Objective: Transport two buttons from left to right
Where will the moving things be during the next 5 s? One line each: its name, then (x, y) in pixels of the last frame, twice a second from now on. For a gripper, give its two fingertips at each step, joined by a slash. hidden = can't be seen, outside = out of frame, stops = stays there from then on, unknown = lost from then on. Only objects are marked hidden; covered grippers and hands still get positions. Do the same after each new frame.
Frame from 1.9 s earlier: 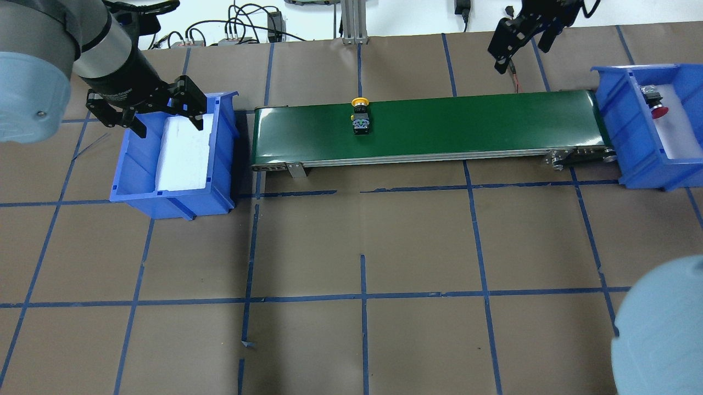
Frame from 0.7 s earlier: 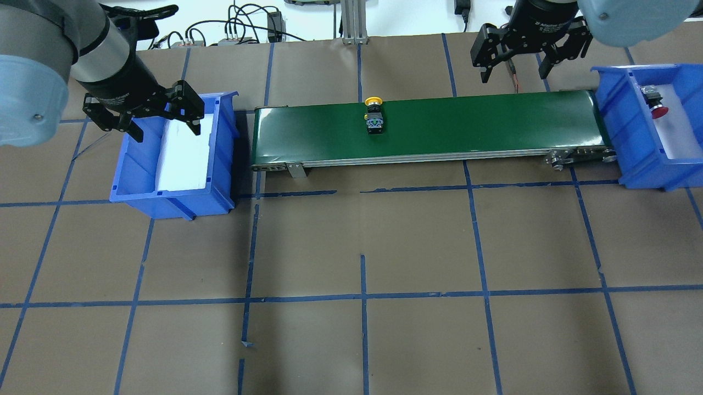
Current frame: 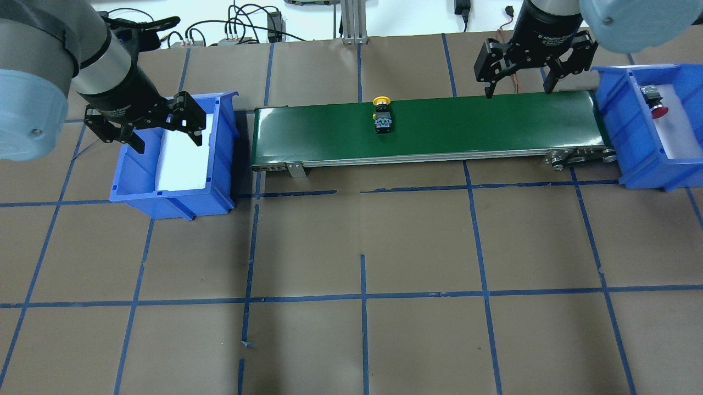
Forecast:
yellow-capped push button: (382, 115) (387, 114) (393, 114) (398, 114) (403, 114) (409, 114) (414, 113) (419, 113) (424, 113) (430, 113) (435, 112)
robot's right gripper: (490, 95)/(543, 91) (485, 97)/(540, 93) (482, 97)/(536, 92) (479, 99)/(531, 94) (478, 96)/(529, 91) (477, 99)/(528, 94) (474, 99)/(523, 94) (466, 96)/(513, 91) (454, 103)/(498, 98) (445, 103)/(487, 99) (436, 102)/(476, 97)

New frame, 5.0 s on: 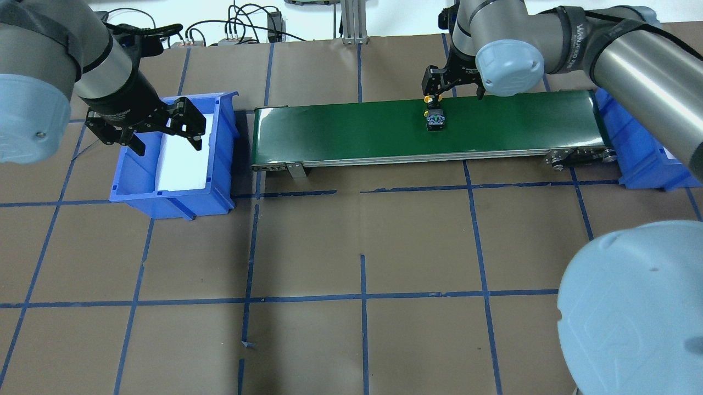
yellow-capped push button: (435, 112) (439, 112) (445, 112) (451, 111) (460, 112) (495, 106) (546, 95) (608, 92) (664, 96) (695, 103) (689, 110)
robot's right gripper: (437, 102)/(477, 97) (432, 105)/(471, 100) (430, 106)/(468, 102) (435, 108)/(466, 105) (448, 112)/(464, 110) (464, 108)/(480, 107) (513, 88)/(530, 87) (597, 87)/(614, 86) (667, 96)/(685, 95) (691, 101)/outside (680, 108)/(697, 106)

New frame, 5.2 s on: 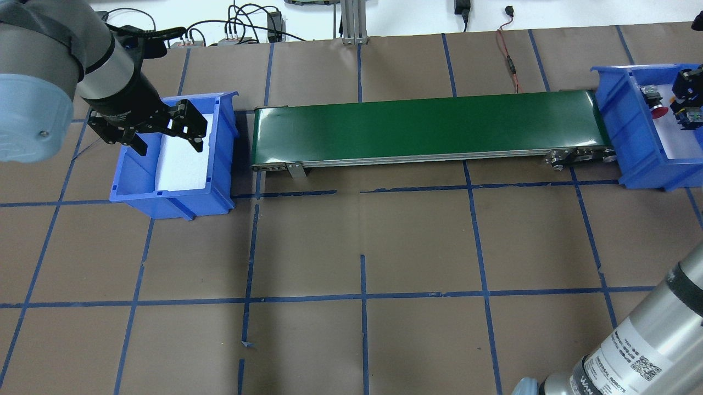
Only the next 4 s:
yellow-capped push button: (685, 112) (671, 115) (658, 119) stops
robot's right gripper: (676, 109)/(692, 108) (663, 107)/(680, 106) (655, 102)/(693, 98) (637, 87)/(675, 82) (558, 52)/(595, 39) (477, 62)/(513, 39) (454, 74)/(502, 58) (477, 79)/(530, 71) (488, 82)/(542, 75)

